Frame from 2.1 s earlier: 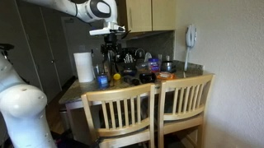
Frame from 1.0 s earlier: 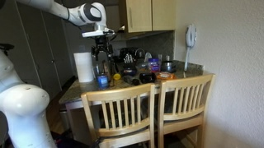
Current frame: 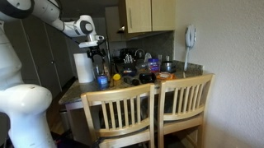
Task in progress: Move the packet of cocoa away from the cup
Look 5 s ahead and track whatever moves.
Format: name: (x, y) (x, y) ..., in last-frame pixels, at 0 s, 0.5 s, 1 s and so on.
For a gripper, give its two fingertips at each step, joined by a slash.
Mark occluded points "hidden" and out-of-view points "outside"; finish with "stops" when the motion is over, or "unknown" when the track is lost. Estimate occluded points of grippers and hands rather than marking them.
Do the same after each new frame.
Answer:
gripper: (104, 60)/(94, 62) (104, 59)/(95, 61) (101, 59)/(91, 60) (101, 59)/(91, 60) (99, 58)/(91, 59) (104, 52)/(96, 53) (103, 54)/(95, 54) (106, 55)/(99, 56) (107, 57)/(101, 58) (107, 58)/(100, 59) (108, 61)/(101, 61)

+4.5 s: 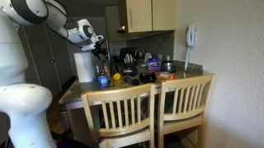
brown cocoa packet: (106, 71) (106, 71) (106, 71) (106, 71) (106, 69) (102, 62) (98, 50) (95, 37) (84, 40) (75, 55) (73, 64)
gripper: (107, 58)/(100, 59) (108, 61)/(101, 61) (110, 65)/(103, 65) (109, 65)/(105, 66) (107, 65)/(106, 65) (102, 55)/(102, 55) (102, 33)/(102, 33) (95, 25)/(95, 25) (84, 32)/(84, 32) (77, 48)/(76, 48) (72, 58)/(72, 58)

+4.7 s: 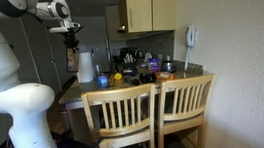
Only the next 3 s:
brown cocoa packet: (73, 60) (72, 66) (72, 72) (73, 78) (78, 77) stops
gripper: (75, 52)/(75, 52) (71, 60)/(70, 60) (70, 66)/(69, 66) (72, 70)/(71, 70) (80, 71)/(78, 71) (84, 68)/(78, 67) (78, 53)/(71, 52)

